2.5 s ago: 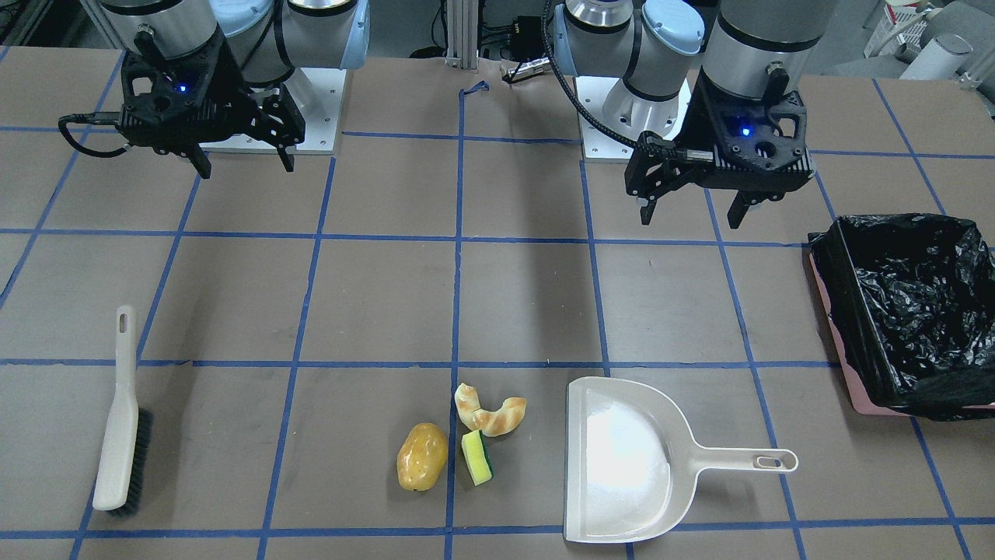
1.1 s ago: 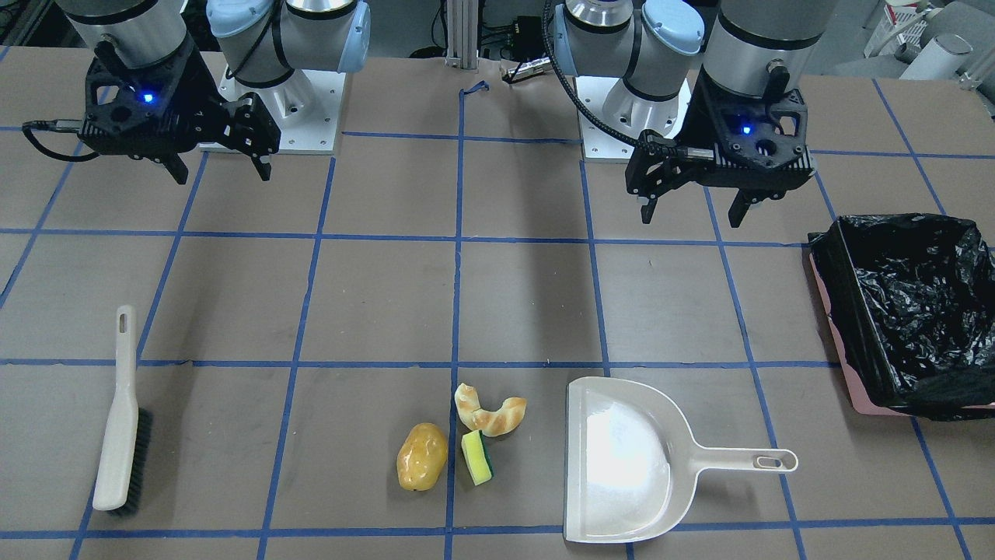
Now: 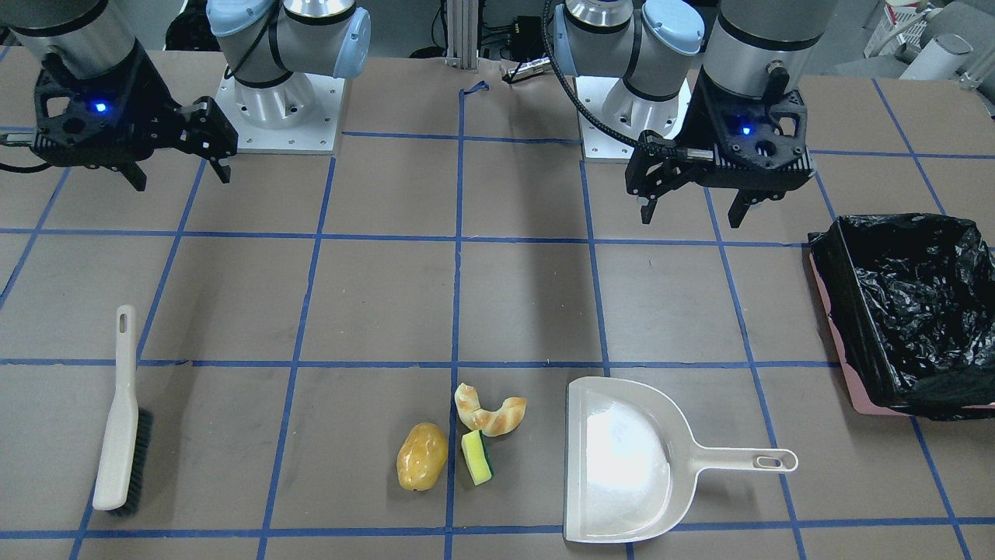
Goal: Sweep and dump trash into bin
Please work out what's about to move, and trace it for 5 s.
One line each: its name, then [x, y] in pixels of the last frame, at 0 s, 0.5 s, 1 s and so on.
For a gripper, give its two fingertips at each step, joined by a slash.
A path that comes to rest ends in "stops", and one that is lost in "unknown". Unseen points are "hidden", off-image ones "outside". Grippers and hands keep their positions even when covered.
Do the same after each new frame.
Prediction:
white hand brush: [121, 417] [121, 417] [121, 417] [121, 417] [121, 417] [121, 417] [121, 417] [121, 417] [131, 424] [141, 431] [156, 428]
robot's right gripper: [229, 180]/[152, 187] [169, 209]/[95, 223] [136, 283]/[66, 294] [150, 324]/[86, 329] [158, 332]/[100, 334] [159, 335]/[105, 337] [157, 336]/[104, 338] [151, 338]/[119, 339] [136, 342]/[118, 343] [157, 347]/[139, 348] [198, 347]/[180, 347]

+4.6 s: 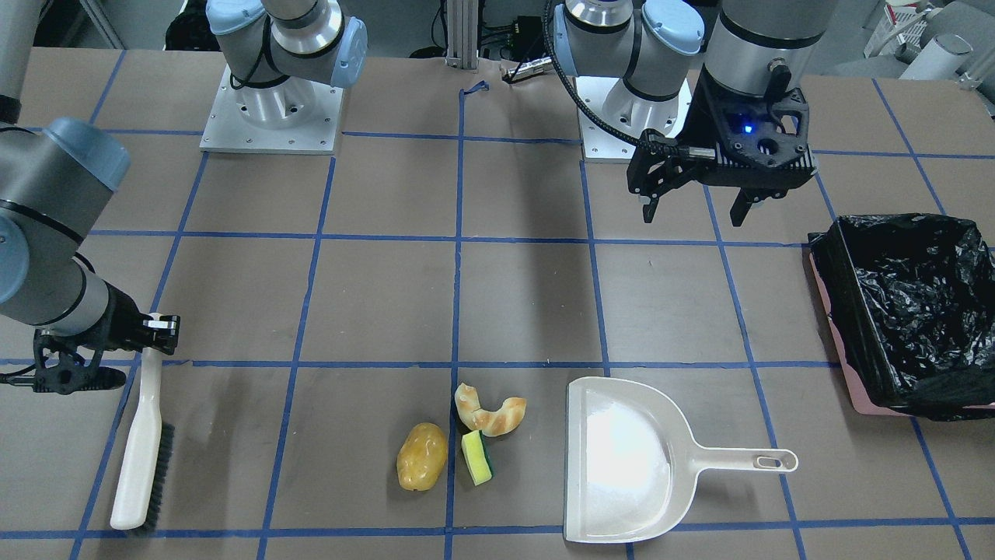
white hand brush: [143, 432] [161, 426] [179, 420] [204, 414] [237, 409] [269, 404] [293, 399] [302, 394] [310, 389] [321, 386] [336, 382]
robot's left gripper: [728, 223]/[647, 220] [733, 223]/[652, 220] [739, 218]/[658, 216] [741, 250]/[664, 243] [736, 359]/[671, 325] [727, 446]/[685, 390] [740, 470]/[714, 409] [743, 479]/[723, 417] [747, 483]/[729, 420] [744, 485]/[728, 426] [743, 483]/[729, 433]
robot's right gripper: [170, 348]/[152, 349] [203, 344]/[184, 344] [221, 330]/[203, 329] [243, 325]/[225, 324] [276, 321]/[258, 320] [304, 316]/[286, 316] [321, 314]/[304, 314] [334, 311]/[317, 310] [341, 307]/[324, 305] [352, 303]/[335, 301] [368, 297]/[352, 295]

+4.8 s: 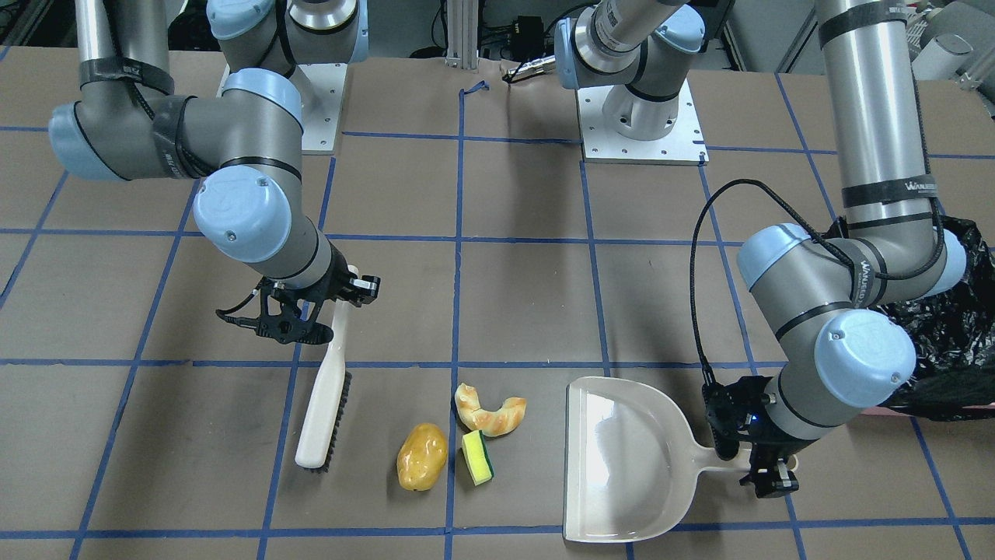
white hand brush: [328, 384] [345, 379] [363, 375] [373, 378] [381, 383] [403, 388] [425, 393] [451, 395] [477, 397] [503, 398] [523, 401]
yellow-brown potato: [421, 457] [421, 457] [421, 457] [421, 457] [422, 458] [434, 460] [446, 463] [467, 468] [489, 474] [512, 479] [534, 485]
yellow-green sponge: [477, 457] [477, 457] [477, 457] [477, 457] [478, 457] [480, 457] [483, 456] [502, 459] [525, 462] [548, 466] [582, 480]
curved croissant: [490, 412] [490, 412] [490, 412] [490, 412] [490, 412] [490, 412] [490, 412] [503, 416] [519, 420] [535, 425] [555, 430]
robot's left gripper: [744, 484]/[729, 430] [740, 477]/[730, 441] [739, 471]/[732, 449] [731, 469]/[726, 447] [732, 463]/[728, 440] [723, 456]/[719, 434] stops
robot's right gripper: [359, 300]/[343, 298] [376, 295]/[360, 292] [394, 291]/[379, 289] [402, 296]/[387, 293] [412, 303]/[397, 299] [425, 302]/[410, 298] [461, 313]/[446, 309] [484, 315]/[469, 311] [517, 320]/[502, 316] [541, 321]/[526, 316] [565, 323]/[550, 317]

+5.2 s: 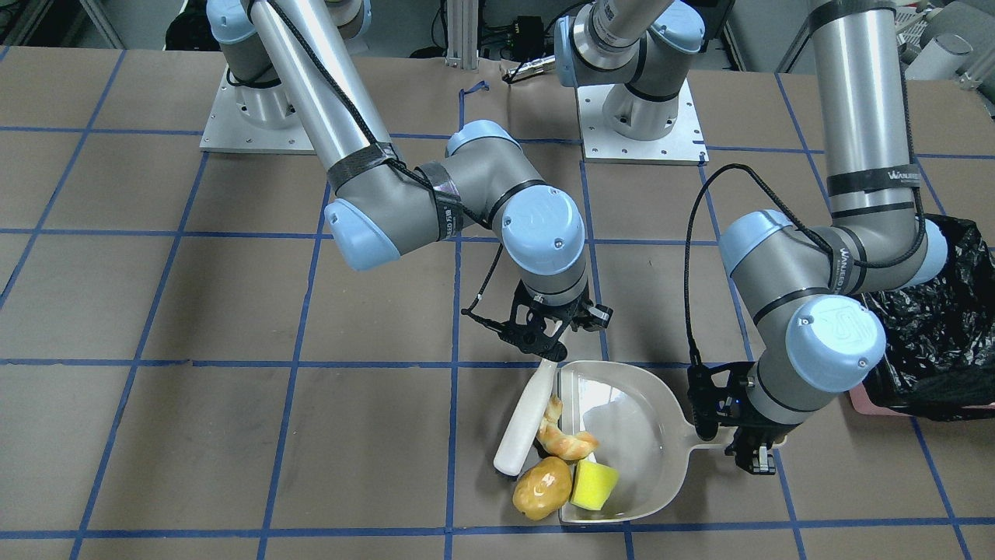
white hand brush: [530, 401] [551, 394] [572, 385] [583, 378] [559, 385] [536, 392] [516, 408] [496, 425] [486, 442] [485, 457] [486, 469]
curved croissant: [563, 432] [574, 433] [586, 424] [599, 398] stops
robot's right gripper: [574, 323]/[559, 318] [594, 320]/[579, 314] [618, 312]/[603, 306] [642, 302]/[627, 295] [644, 295]/[629, 288] [587, 302]/[571, 296] [531, 313]/[514, 310] [502, 332]/[485, 332] [489, 351]/[472, 351] [485, 364]/[469, 365] [493, 375]/[476, 374]

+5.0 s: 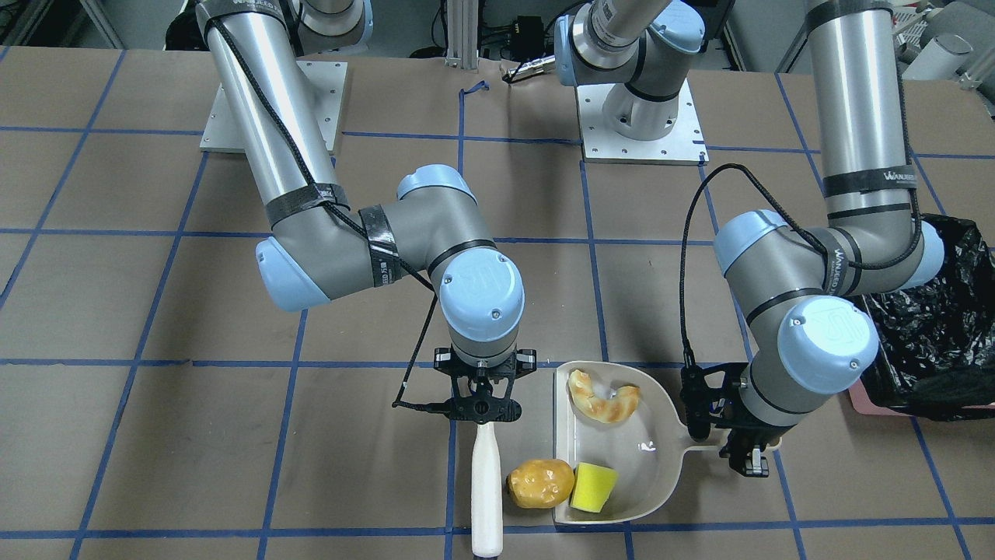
white hand brush: [487, 470] [507, 467] [533, 457] [560, 436] [545, 437] [531, 439] [508, 440] [422, 442] [297, 440] [162, 433] [124, 429]
white dustpan: [634, 442] [634, 442] [634, 442] [634, 442] [635, 442] [635, 443] [636, 443] [640, 443] [653, 437] [700, 402] [791, 331]
yellow-brown potato: [541, 484] [557, 482] [577, 478] [600, 472] [600, 473] [599, 475] [600, 475] [610, 469] [631, 460] [687, 429] [785, 359]
yellow-green sponge: [594, 487] [606, 490] [623, 487] [645, 476] [645, 475] [645, 475] [646, 474] [652, 472] [670, 464] [723, 428] [801, 369]
curved croissant: [603, 398] [603, 398] [604, 399] [606, 401] [606, 401] [606, 400] [607, 400] [609, 399] [618, 389] [658, 352] [750, 288]
robot's left gripper: [723, 456]/[719, 434] [722, 456]/[719, 434] [723, 456]/[719, 434] [722, 456]/[719, 434] [723, 456]/[720, 434] [726, 456]/[722, 434] [725, 457]/[721, 435] [727, 454]/[722, 432] [746, 449]/[739, 426] [782, 411]/[772, 388] [888, 341]/[877, 320]
robot's right gripper: [494, 375]/[477, 375] [513, 377]/[496, 376] [545, 366]/[529, 364] [585, 349]/[568, 346] [597, 343]/[581, 340] [567, 341]/[550, 339] [520, 344]/[502, 343] [434, 340]/[414, 341] [312, 330]/[292, 331] [197, 330]/[177, 330] [162, 339]/[143, 339]

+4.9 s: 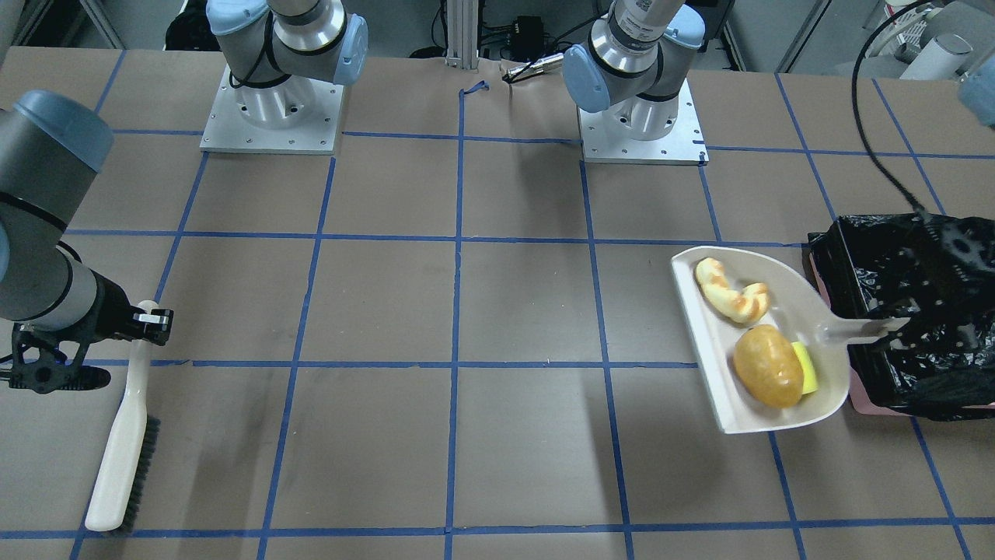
white hand brush: [126, 428] [117, 433] [109, 439] [104, 439] [104, 434] [104, 429] [106, 424] [111, 418] [116, 413] [118, 408] [117, 405]
white dustpan: [776, 338] [858, 305] [940, 272] [984, 251] [986, 241] [989, 231] [969, 248] [915, 304] [862, 360] [796, 404] [723, 441]
yellow-brown potato: [768, 366] [856, 329] [943, 292] [976, 288] [948, 321] [920, 353] [903, 373] [903, 373] [903, 373] hidden hidden
yellow-green sponge: [801, 369] hidden hidden hidden hidden hidden [937, 342] [935, 340] [933, 338] hidden hidden
curved croissant: [732, 294] [824, 263] [916, 232] [953, 235] [929, 274] [905, 312] [891, 336] [891, 336] [891, 336] hidden hidden
robot's left gripper: [862, 355]/[851, 333] [990, 284]/[978, 265] outside outside outside outside outside outside [989, 369]/[976, 346] [878, 429]/[871, 405] [814, 461]/[809, 437]
robot's right gripper: [165, 338]/[146, 337] [144, 344]/[125, 346] [140, 351]/[122, 351] [141, 358]/[122, 358] [145, 355]/[127, 355] [140, 348]/[123, 347] [137, 339]/[119, 339] [142, 333]/[124, 332] [150, 330]/[133, 329] [150, 331]/[132, 331] [158, 332]/[120, 330]

